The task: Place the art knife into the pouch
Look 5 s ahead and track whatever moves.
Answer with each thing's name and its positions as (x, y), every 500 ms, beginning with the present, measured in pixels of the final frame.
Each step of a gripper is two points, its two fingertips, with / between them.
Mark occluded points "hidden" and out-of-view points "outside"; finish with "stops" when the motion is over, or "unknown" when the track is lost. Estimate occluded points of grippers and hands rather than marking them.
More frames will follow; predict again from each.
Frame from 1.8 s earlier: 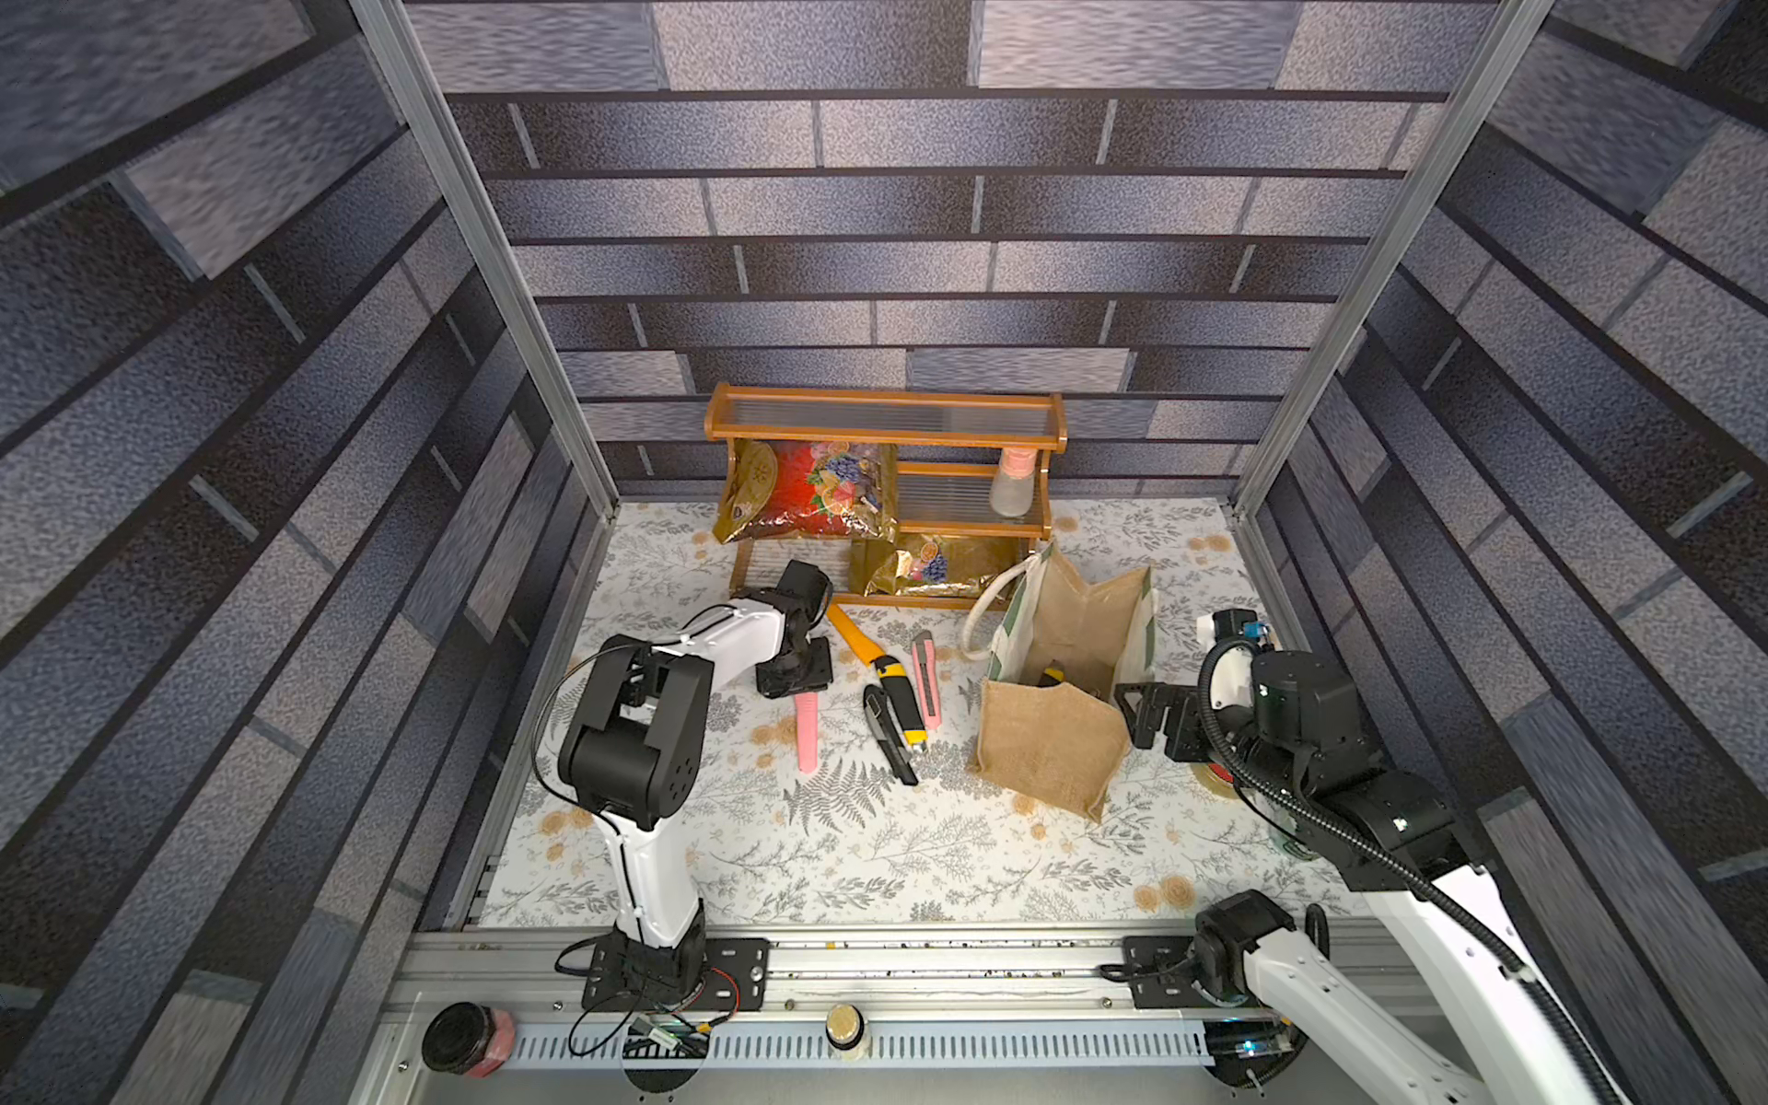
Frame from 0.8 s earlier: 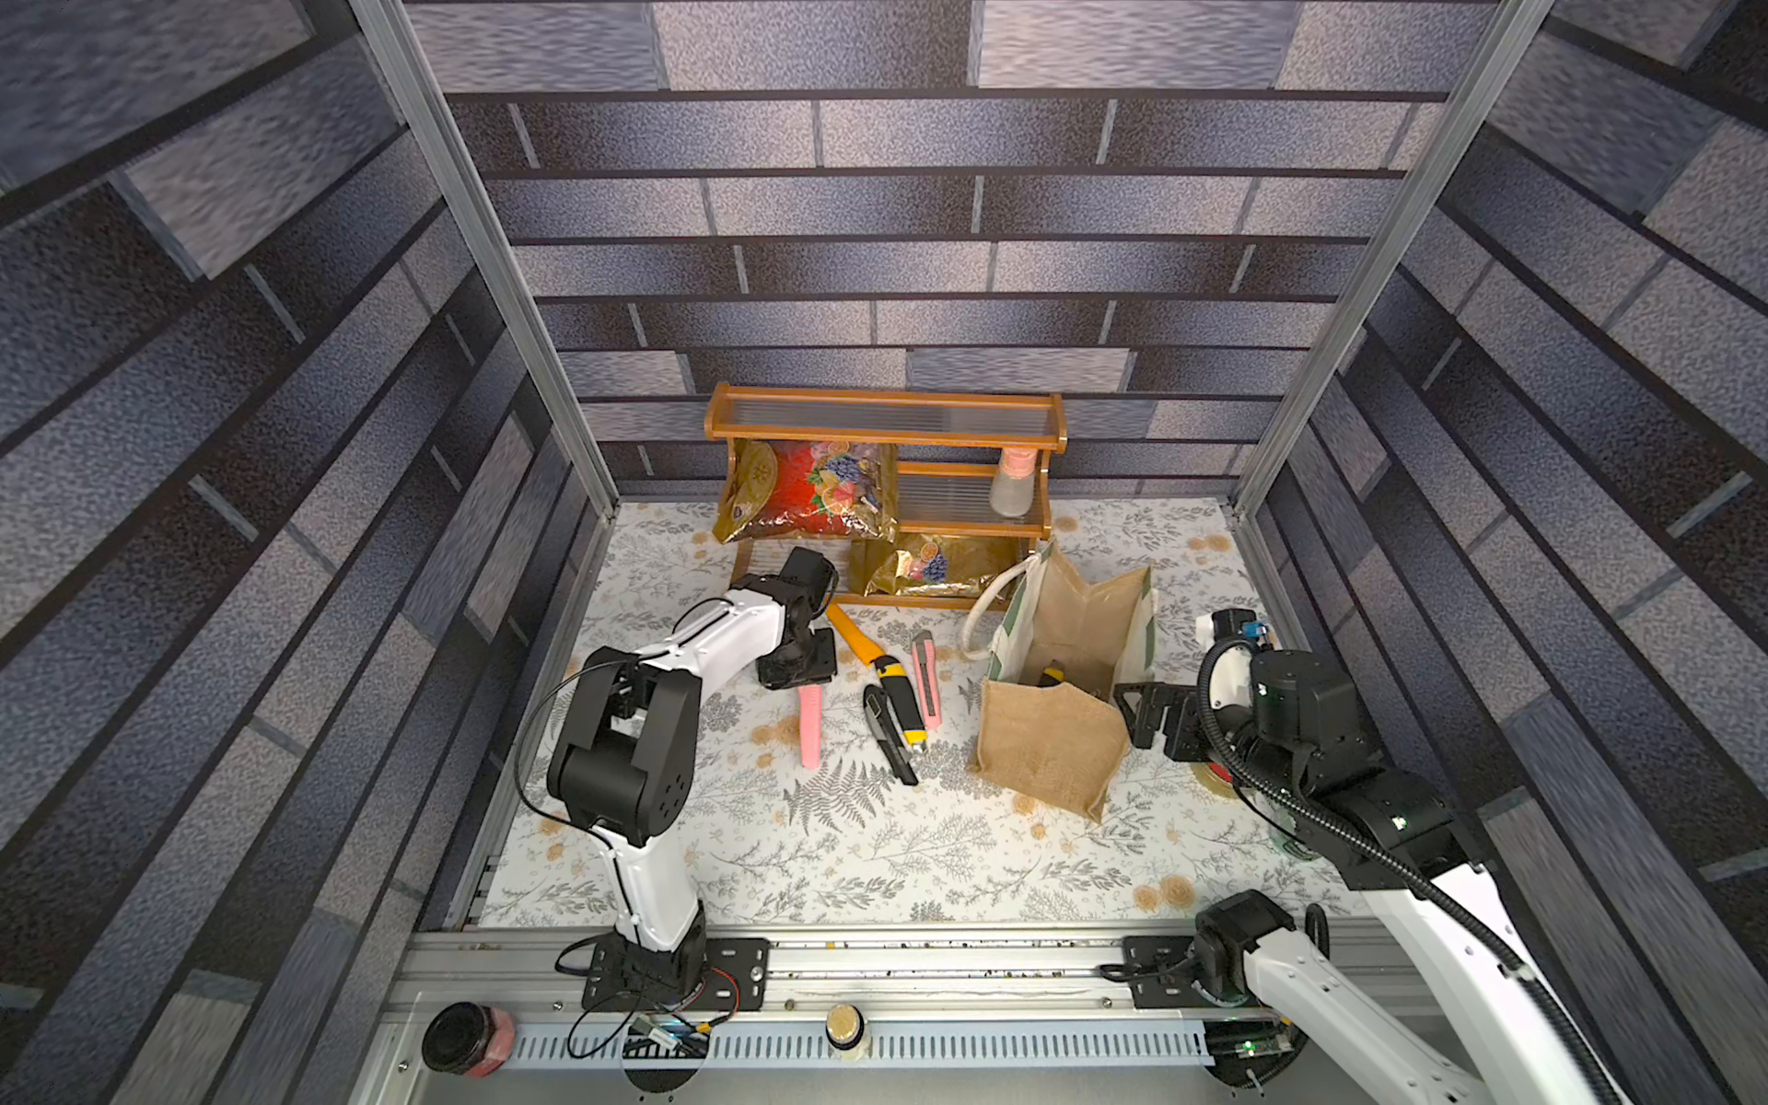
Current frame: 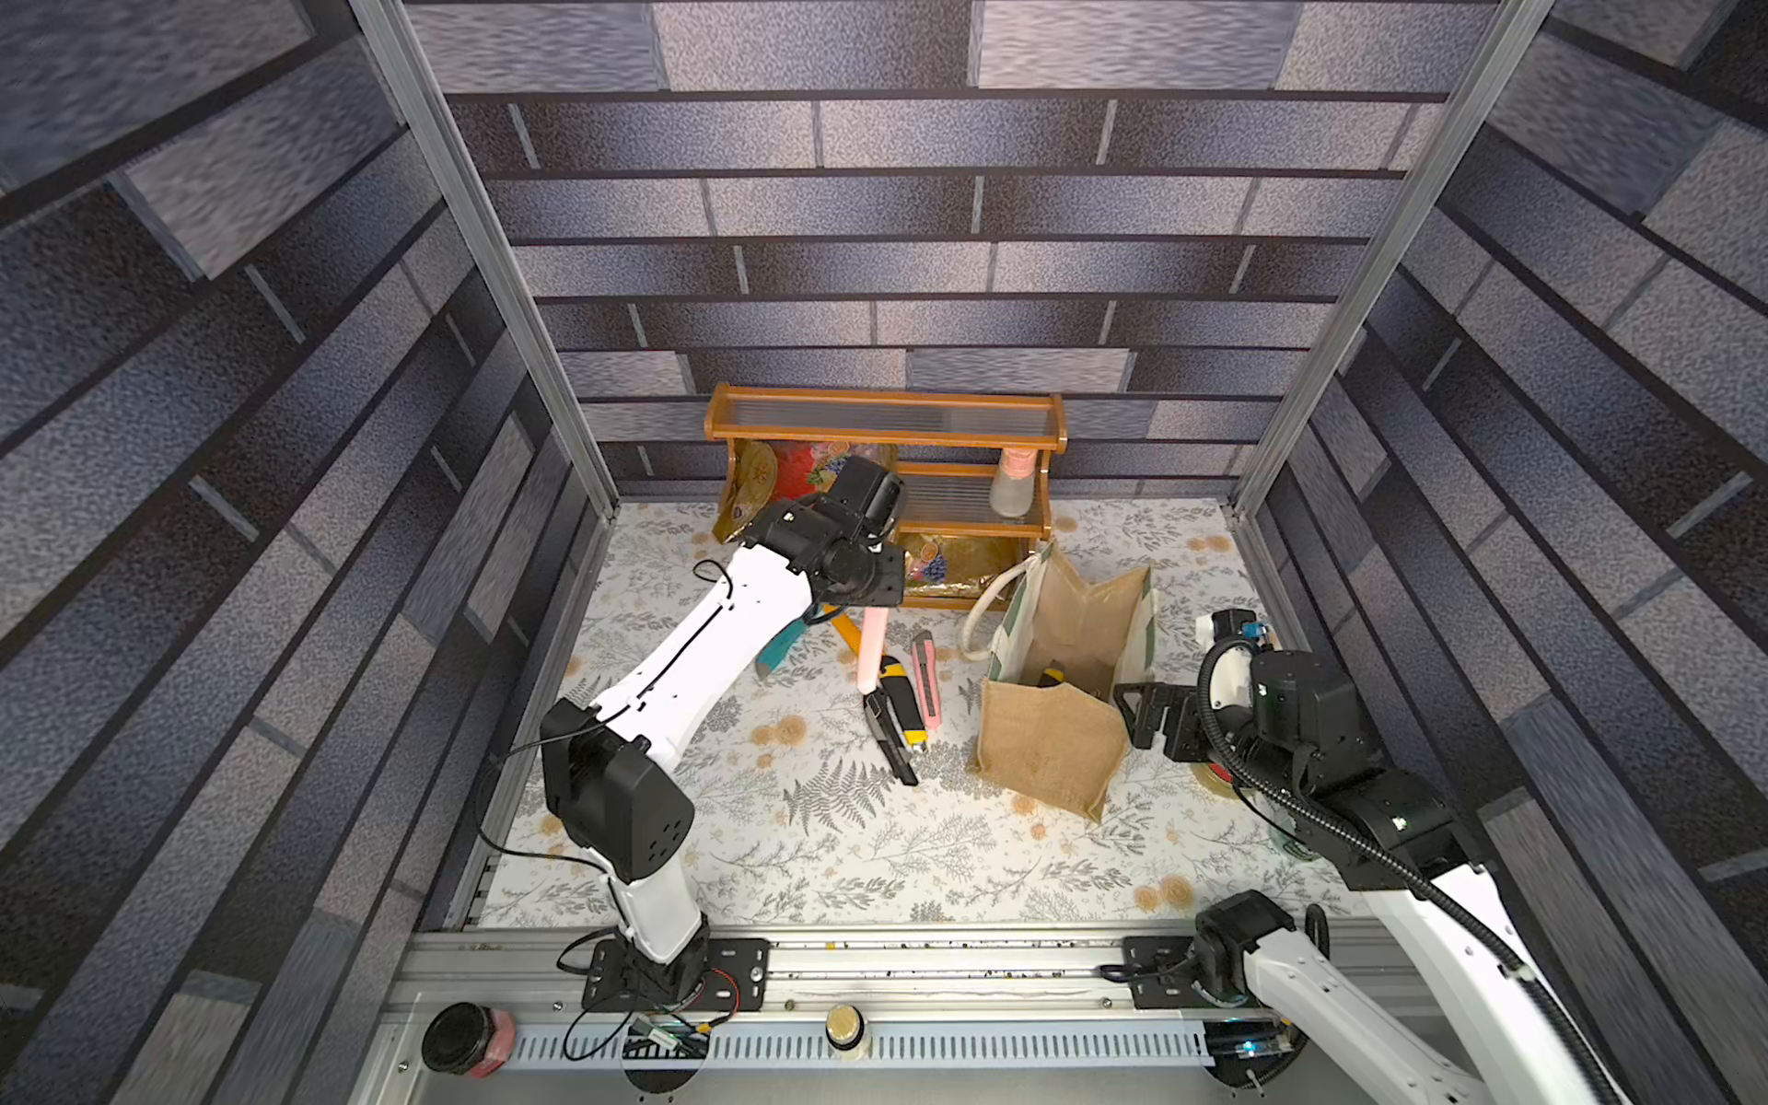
solid pink art knife: (873, 644) (962, 601) (1006, 625) (1050, 649) (1028, 677) stops
left gripper: (862, 608)/(887, 608) (956, 565)/(981, 568) (1003, 589)/(1026, 593) (1050, 613)/(1072, 619) (1038, 602)/(1092, 624) (931, 618)/(983, 631) (799, 638)/(852, 640) (766, 666)/(807, 666) (767, 667)/(804, 667) (766, 656)/(802, 664) (760, 649)/(795, 660)

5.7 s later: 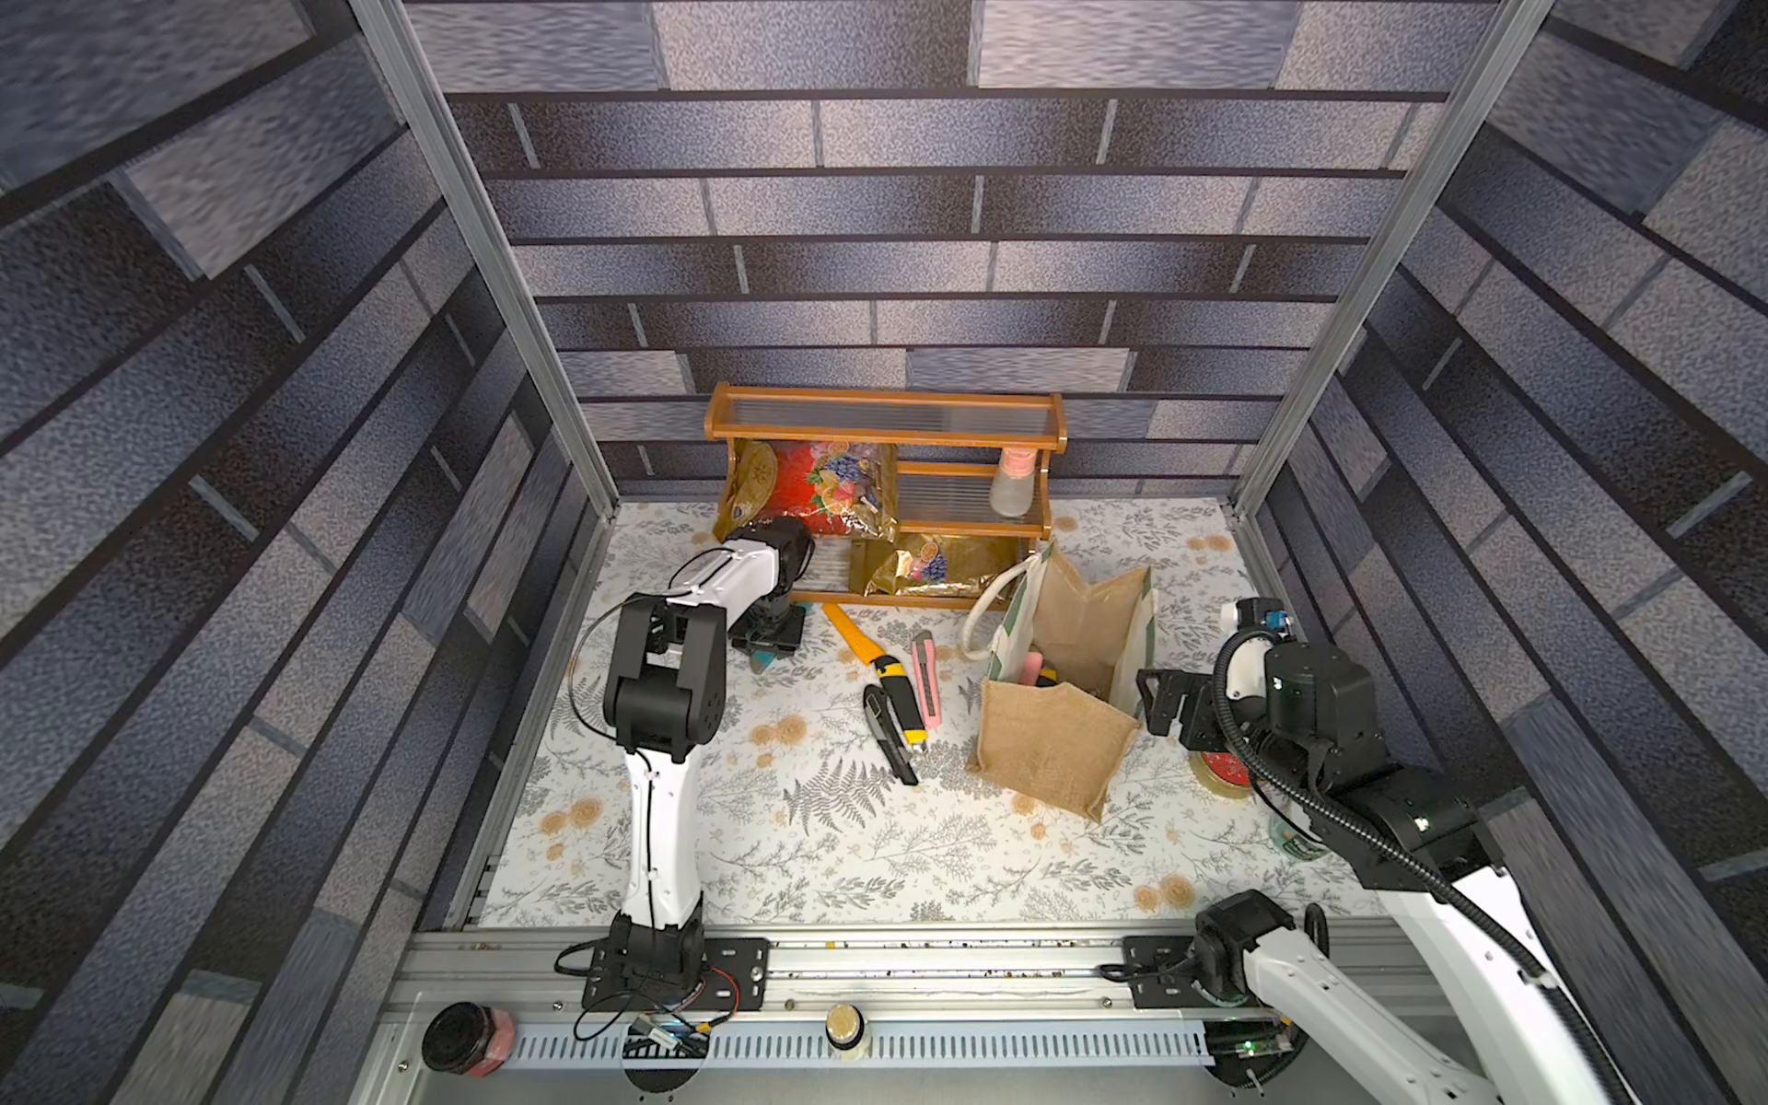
teal art knife: (776, 633) (782, 639) (789, 649) (795, 675) (801, 686) (807, 687) (810, 690) (812, 688) (814, 688) (824, 681) (856, 655)
left gripper: (749, 644)/(782, 655) (756, 650)/(789, 659) (764, 661)/(797, 669) (770, 693)/(804, 699) (778, 712)/(810, 713) (787, 710)/(819, 707) (793, 706)/(821, 704) (793, 712)/(823, 711) (795, 713)/(825, 713) (804, 706)/(833, 706) (854, 672)/(881, 675)

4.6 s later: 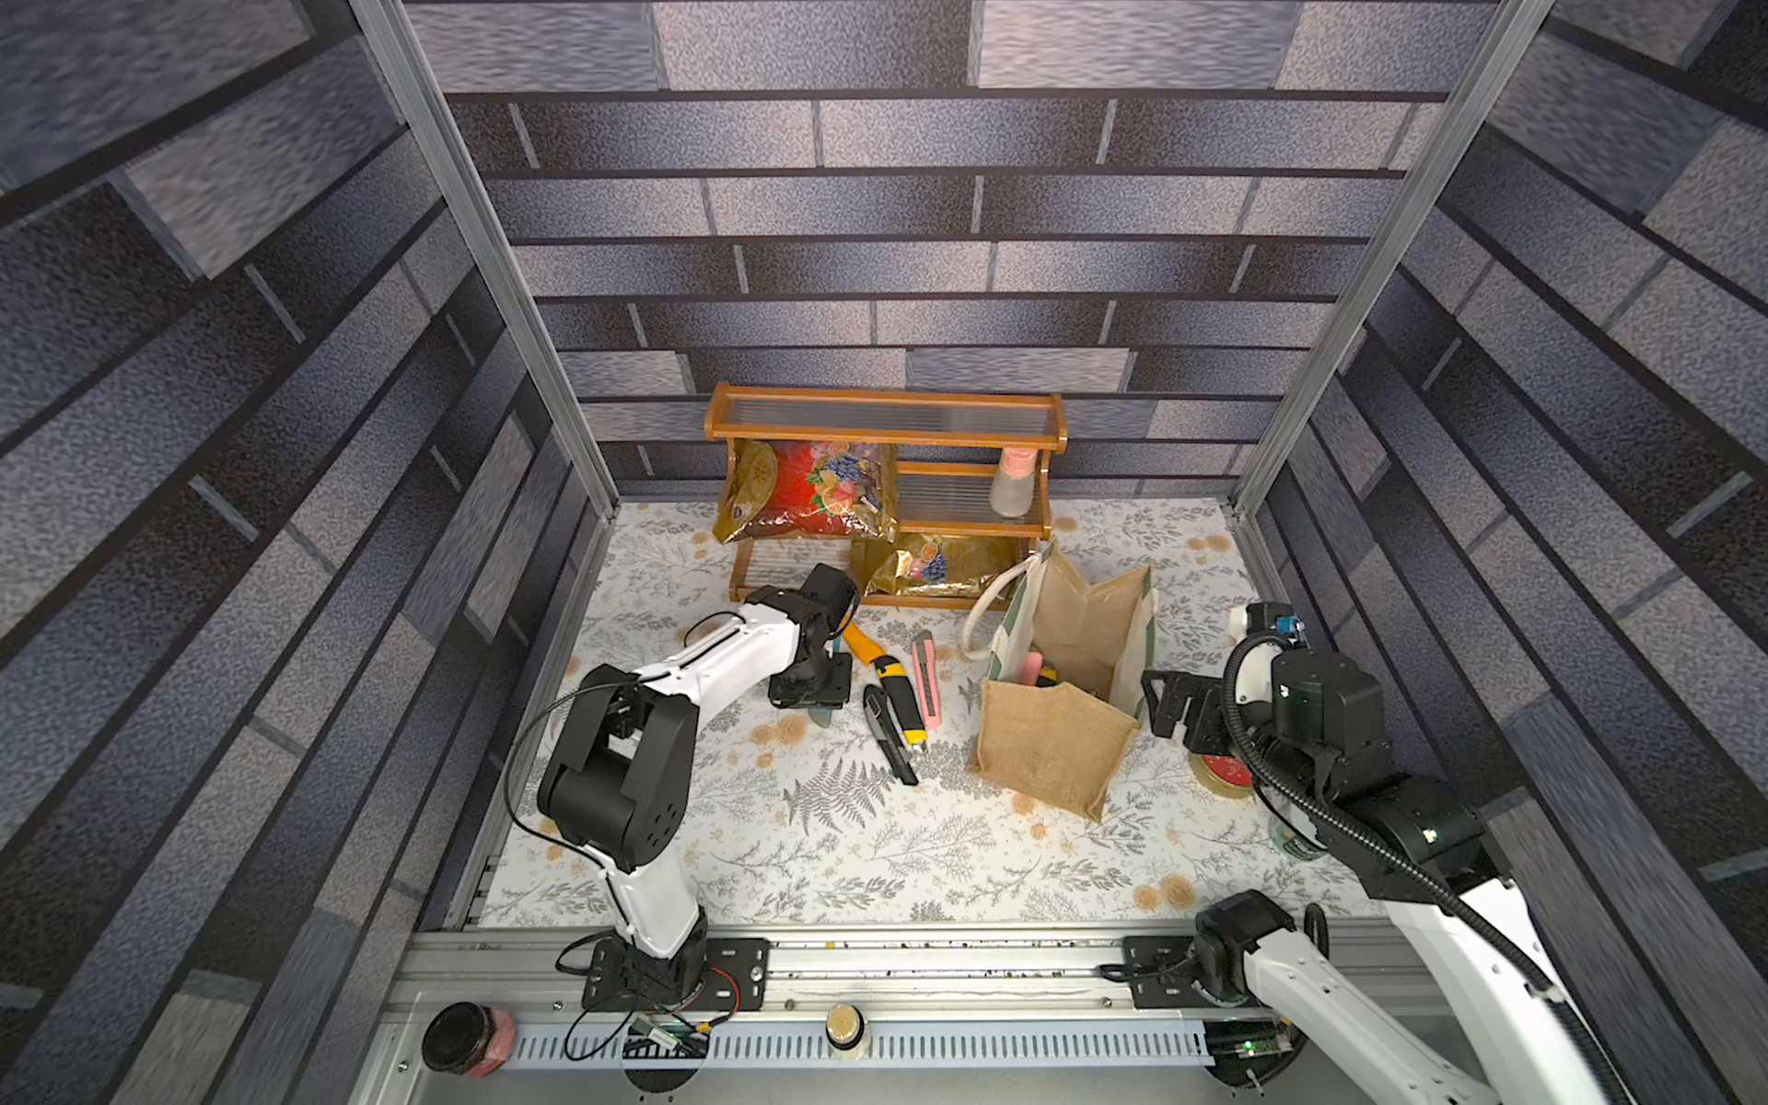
teal art knife: (826, 680) (856, 655) hidden (1033, 666) stops
left gripper: (807, 704)/(834, 704) (874, 665)/(901, 669) (959, 654)/(990, 665) (1026, 662)/(1069, 684) (1010, 645)/(1057, 664) (881, 644)/(928, 648) (865, 654)/(908, 653) (892, 657)/(928, 653) (906, 652)/(937, 646) stops

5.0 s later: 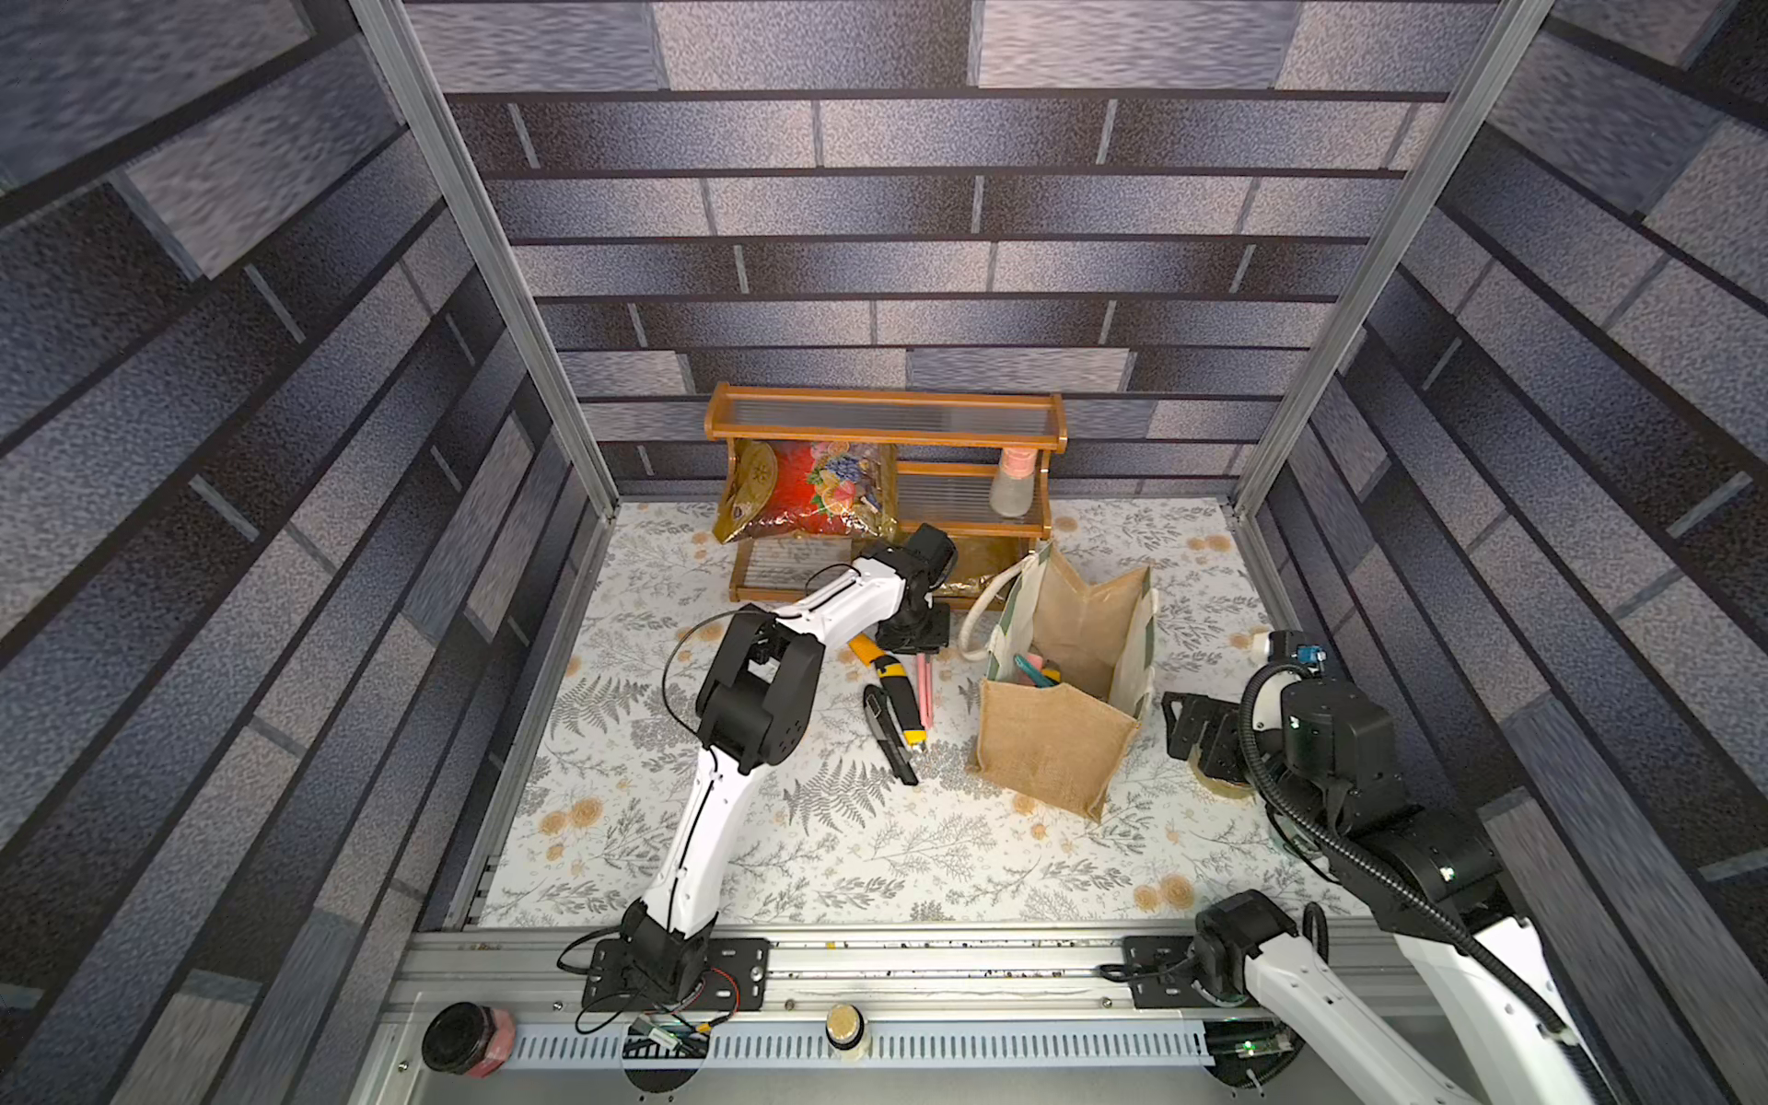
pink and gray art knife: (925, 680) (924, 682) (929, 658) (965, 622) (1026, 606) (1032, 629) (1014, 649) stops
left gripper: (912, 652)/(939, 646) (916, 657)/(941, 655) (921, 629)/(946, 628) (958, 591)/(983, 593) (1023, 578)/(1048, 586) (1036, 600)/(1060, 609) (1037, 605)/(1086, 624) (1003, 610)/(1050, 629) (905, 659)/(951, 669) (826, 684)/(870, 684) (846, 709)/(885, 708)
right gripper: (1163, 696)/(1171, 757) (1164, 696)/(1174, 760) (1146, 700)/(1165, 765) (1129, 709)/(1157, 776) (1132, 718)/(1163, 787) (1138, 724)/(1168, 795) (1138, 724)/(1166, 793) (1141, 724)/(1166, 793) (1140, 721)/(1166, 791) (1136, 714)/(1161, 779) (1126, 699)/(1152, 761)

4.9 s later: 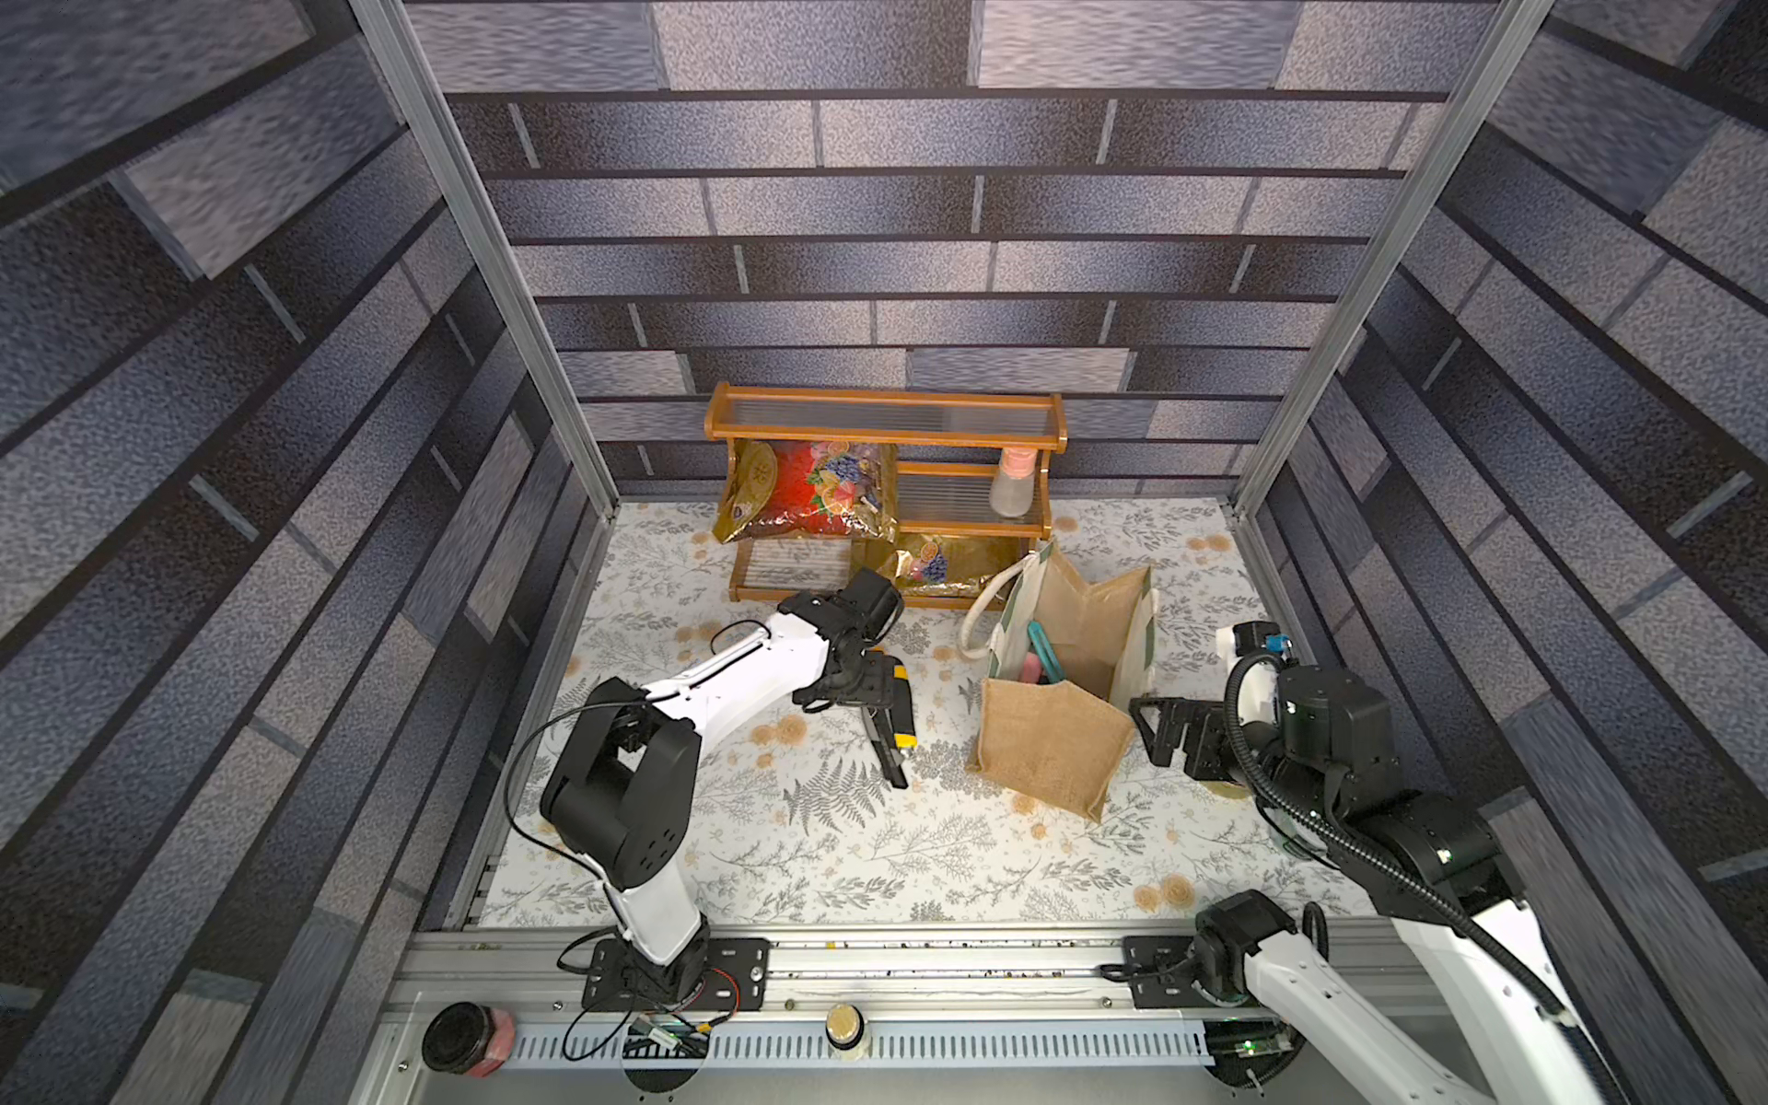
black and gray art knife: (881, 738) (881, 738) (876, 740) (873, 743) (881, 710) (937, 646) (1019, 588) (1049, 616) (1066, 633) hidden hidden
left gripper: (843, 704)/(884, 704) (854, 721)/(889, 718) (859, 721)/(887, 718) (859, 721)/(884, 718) (867, 688)/(892, 685) (925, 627)/(950, 627) (1011, 572)/(1033, 580) (1042, 598)/(1066, 606) (1057, 609)/(1093, 623) (1041, 594)/(1089, 616) (964, 578)/(982, 623)
right gripper: (1130, 702)/(1155, 765) (1113, 691)/(1144, 749) (1113, 685)/(1144, 743) (1108, 680)/(1135, 738) (1097, 674)/(1127, 729) (1094, 671)/(1124, 727) (1100, 674)/(1130, 732) (1105, 677)/(1133, 737) (1108, 681)/(1135, 740) (1100, 660)/(1131, 714) (1057, 624)/(1090, 673)

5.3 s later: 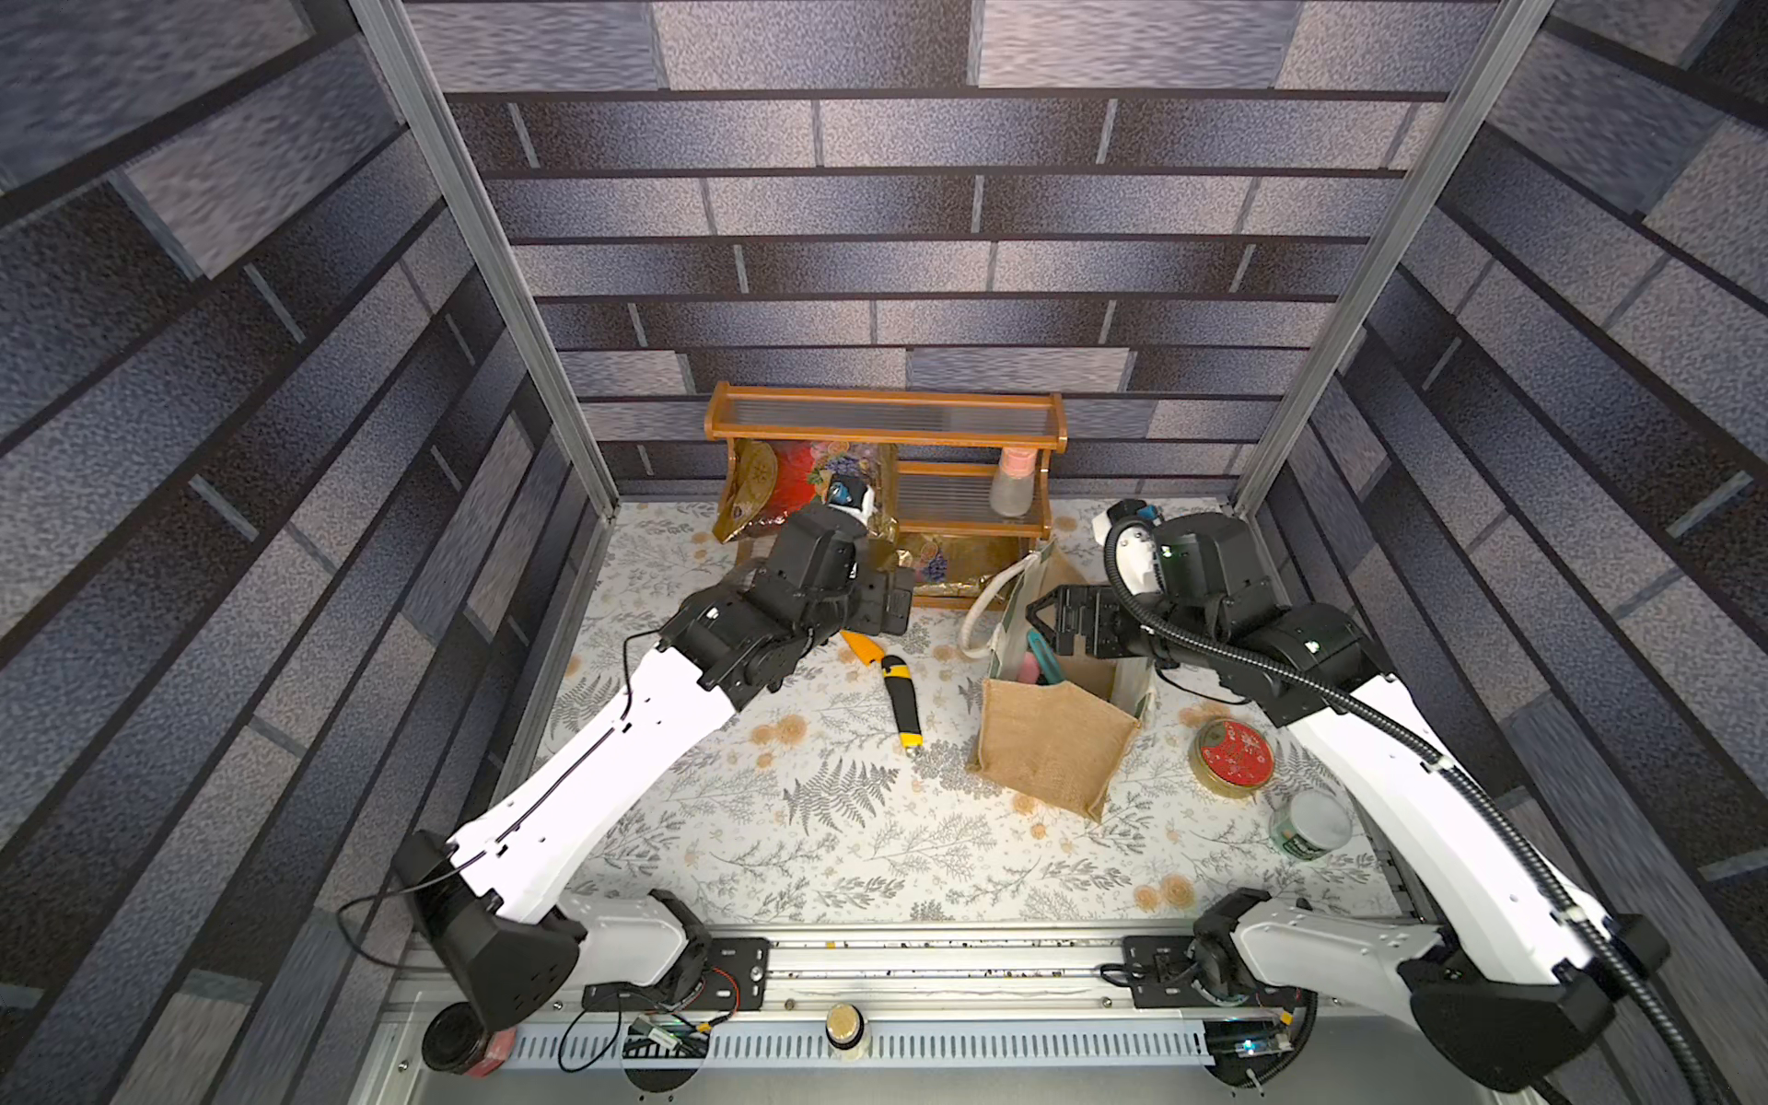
black and yellow art knife: (903, 704) (903, 704) (903, 704) (903, 704) (903, 704) (904, 704) (906, 703) (908, 686) (922, 633) (1031, 612) (1052, 644)
left gripper: (909, 569)/(903, 633) (826, 641)/(829, 699) (818, 666)/(818, 721) (814, 665)/(815, 721) (813, 662)/(815, 718) (814, 657)/(817, 712) (810, 657)/(813, 710) (817, 657)/(816, 709) (833, 650)/(825, 702) (847, 649)/(836, 702) (881, 641)/(870, 693)
right gripper: (1028, 608)/(1061, 655) (917, 602)/(939, 633) (867, 646)/(887, 669) (872, 671)/(903, 678) (879, 689)/(920, 680) (885, 693)/(920, 685) (890, 692)/(920, 686) (894, 675)/(922, 670) (908, 620)/(936, 617) (1020, 601)/(1047, 606) (1042, 630)/(1069, 635)

